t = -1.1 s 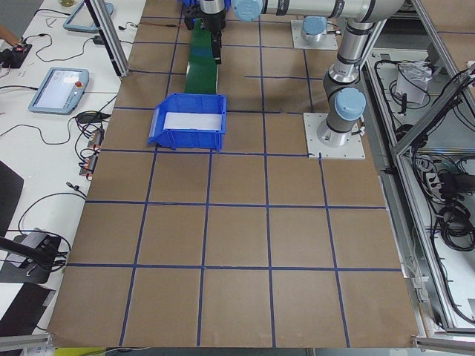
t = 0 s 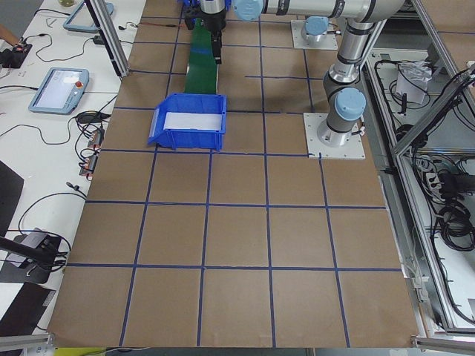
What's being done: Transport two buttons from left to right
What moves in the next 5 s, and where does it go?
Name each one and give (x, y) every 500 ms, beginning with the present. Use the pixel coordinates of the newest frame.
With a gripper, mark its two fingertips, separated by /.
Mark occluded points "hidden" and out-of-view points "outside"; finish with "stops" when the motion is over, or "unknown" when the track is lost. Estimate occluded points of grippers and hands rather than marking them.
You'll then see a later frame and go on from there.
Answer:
robot's right gripper: (207, 9)/(191, 8) (208, 12)/(192, 12) (210, 15)/(195, 14) (210, 15)/(196, 15) (207, 15)/(198, 14) outside outside outside outside outside outside

